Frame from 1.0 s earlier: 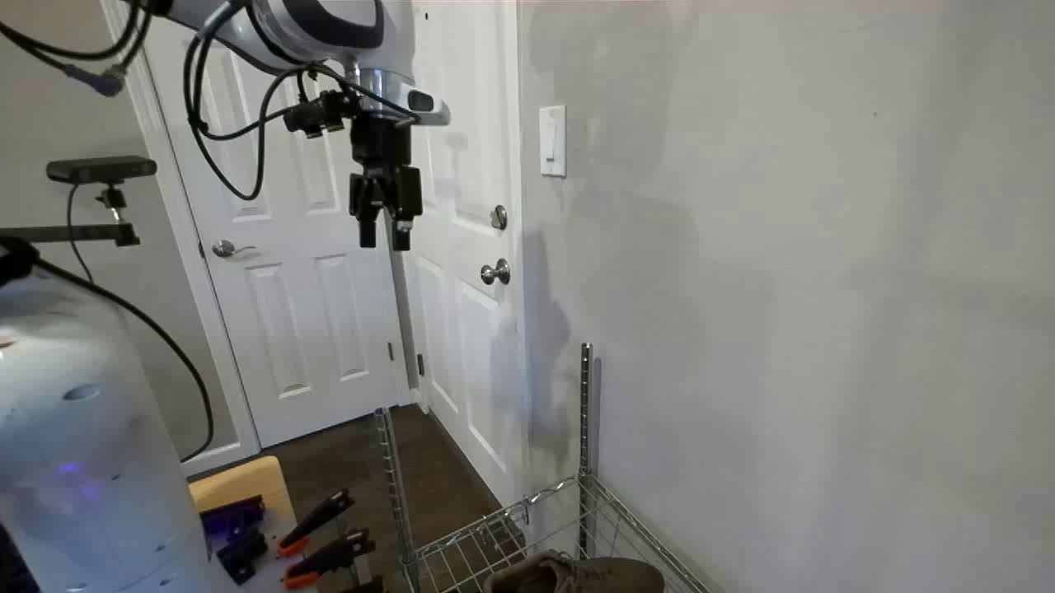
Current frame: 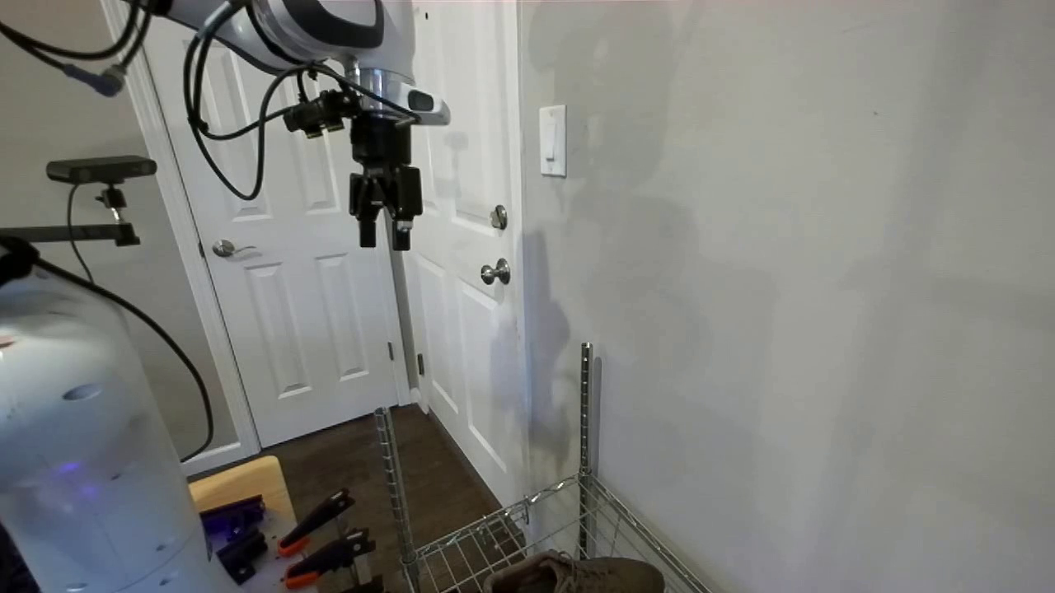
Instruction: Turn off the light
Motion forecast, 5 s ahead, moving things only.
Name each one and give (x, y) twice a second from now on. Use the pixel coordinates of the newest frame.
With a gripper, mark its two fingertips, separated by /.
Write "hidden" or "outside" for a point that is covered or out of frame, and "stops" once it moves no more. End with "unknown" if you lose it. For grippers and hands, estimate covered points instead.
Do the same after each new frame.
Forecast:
gripper: (401, 250)/(372, 249) (401, 250)/(372, 249) (401, 251)/(371, 249) (396, 255)/(365, 254) (434, 234)/(399, 243) (476, 192)/(444, 210) (508, 158)/(482, 181) (507, 159)/(482, 181) (507, 161)/(484, 181) (493, 149)/(482, 158) (509, 144)/(508, 145)

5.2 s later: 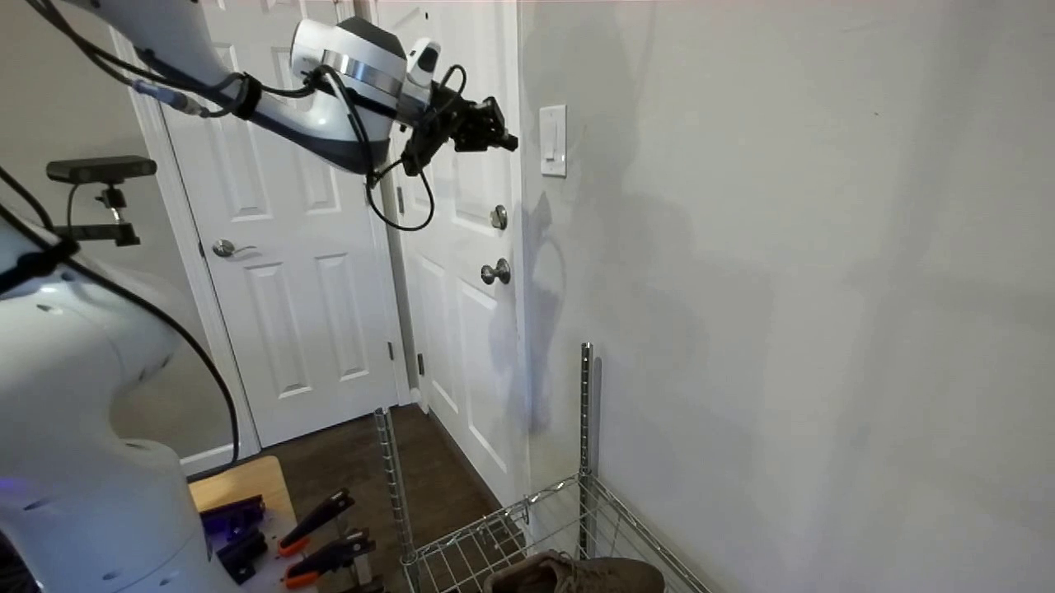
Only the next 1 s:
gripper: (518, 144)/(516, 146) (530, 149)/(528, 150) (545, 153)/(543, 154)

